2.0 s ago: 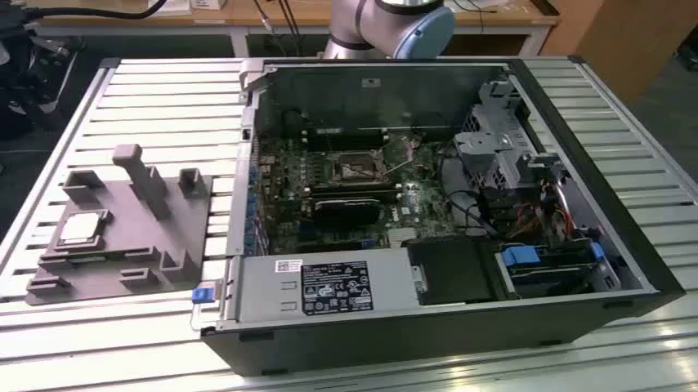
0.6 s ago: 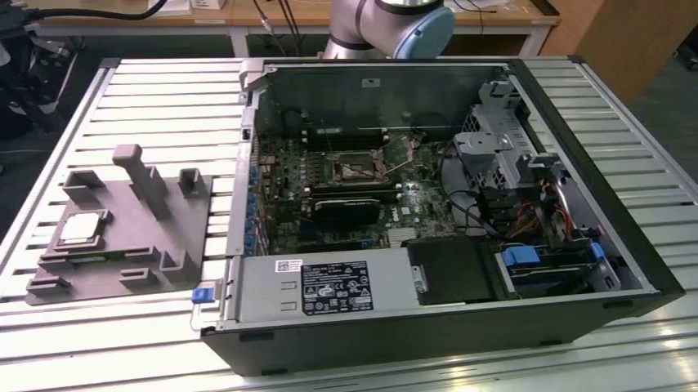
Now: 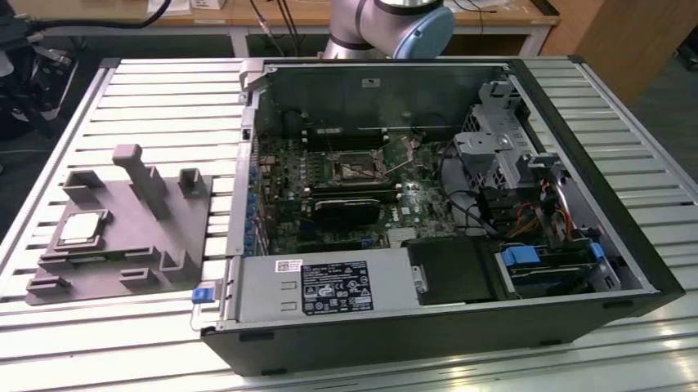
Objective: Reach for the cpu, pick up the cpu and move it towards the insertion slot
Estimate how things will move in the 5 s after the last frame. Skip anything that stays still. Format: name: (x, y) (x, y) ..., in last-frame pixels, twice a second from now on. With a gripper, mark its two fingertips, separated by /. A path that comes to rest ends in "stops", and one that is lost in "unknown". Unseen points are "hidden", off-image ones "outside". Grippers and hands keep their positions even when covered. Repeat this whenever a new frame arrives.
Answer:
black robot gripper: (50, 135)/(55, 134) (50, 140)/(55, 139) (51, 144)/(55, 143) (51, 149)/(56, 148) (52, 154)/(56, 153) (52, 158)/(57, 157) (52, 163)/(58, 162) (52, 169)/(58, 168) (52, 174)/(58, 173) (52, 179)/(59, 178) (53, 184)/(59, 183)

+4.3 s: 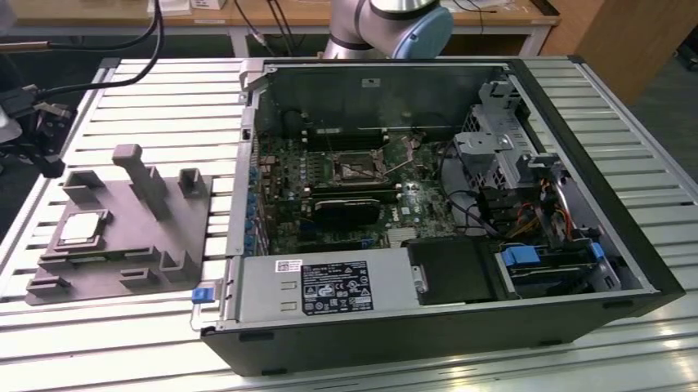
black robot gripper: (52, 177)/(59, 176) (53, 182)/(59, 181) (53, 187)/(59, 186) (53, 192)/(60, 191) (53, 197)/(60, 196) (54, 203)/(61, 201) (57, 207)/(64, 206) (60, 211)/(67, 210) (62, 216)/(69, 215) (64, 220)/(72, 219) (66, 225)/(74, 224)

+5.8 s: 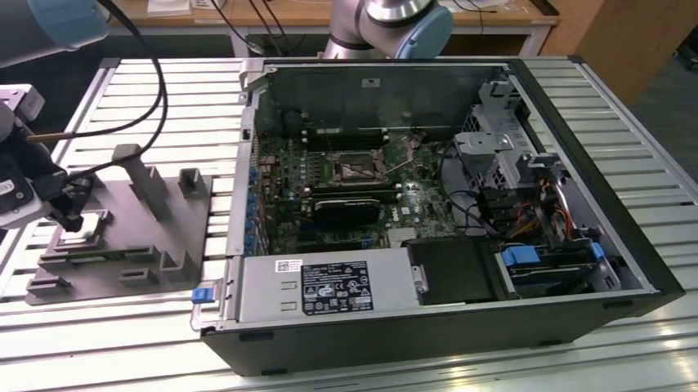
black robot gripper: (71, 231)/(79, 230) (72, 232)/(80, 231) (72, 232)/(80, 231) (67, 232)/(85, 230) (62, 232)/(90, 230) (57, 232)/(95, 229) (52, 232)/(100, 229) stops

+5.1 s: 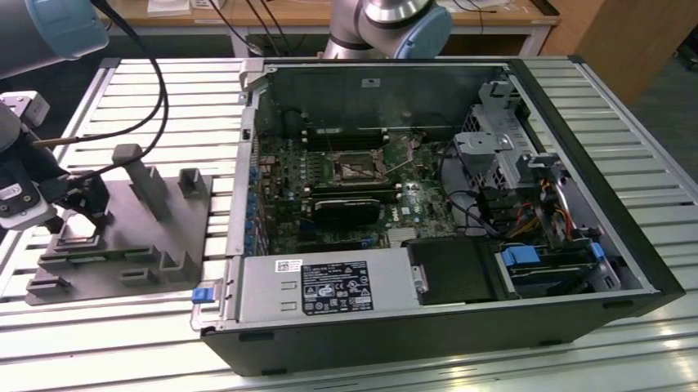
silver square CPU: (81, 228) (81, 228) (81, 228) (81, 228) (81, 228) (81, 228) (81, 228) (79, 226) (77, 224) (73, 221) (70, 218)
black robot gripper: (55, 232)/(105, 229) (55, 233)/(105, 230) (55, 235)/(105, 231) (56, 235)/(105, 232) (56, 235)/(105, 232) (58, 235)/(102, 232) (59, 235)/(101, 232) (58, 234)/(100, 231) (55, 232)/(98, 229) (52, 229)/(94, 226) (47, 226)/(91, 222)

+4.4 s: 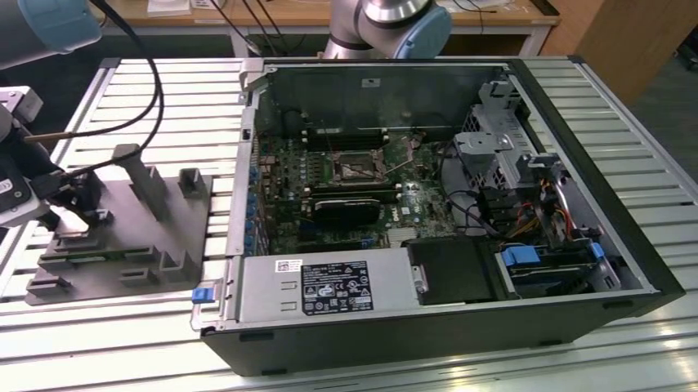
silver square CPU: (74, 221) (71, 218) (67, 215) (64, 212) (60, 208) (56, 204) (52, 199) (48, 195) (44, 192) (38, 187) (34, 183)
black robot gripper: (52, 230)/(95, 226) (48, 226)/(91, 223) (45, 223)/(88, 220) (41, 220)/(85, 217) (38, 216)/(82, 213) (34, 212)/(79, 209) (29, 208)/(75, 205) (25, 204)/(71, 201) (21, 200)/(68, 197) (15, 195)/(64, 192) (11, 191)/(60, 188)

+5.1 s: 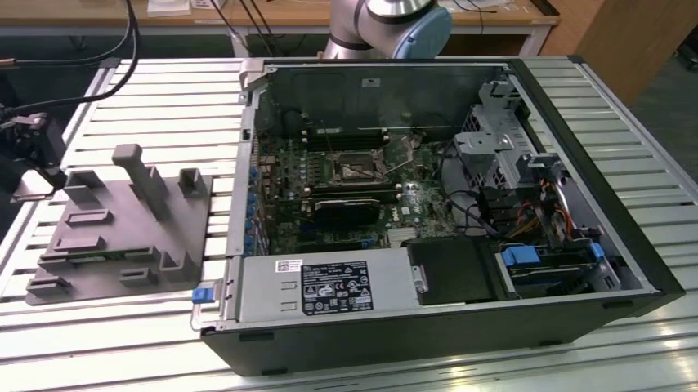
silver square CPU: (33, 182) (27, 175) (23, 171) hidden hidden hidden hidden hidden hidden hidden (2, 119)
black robot gripper: (10, 191)/(59, 187) (4, 184)/(53, 181) (0, 181)/(50, 177) outside outside outside outside outside outside (0, 130)/(15, 125) (0, 127)/(25, 123)

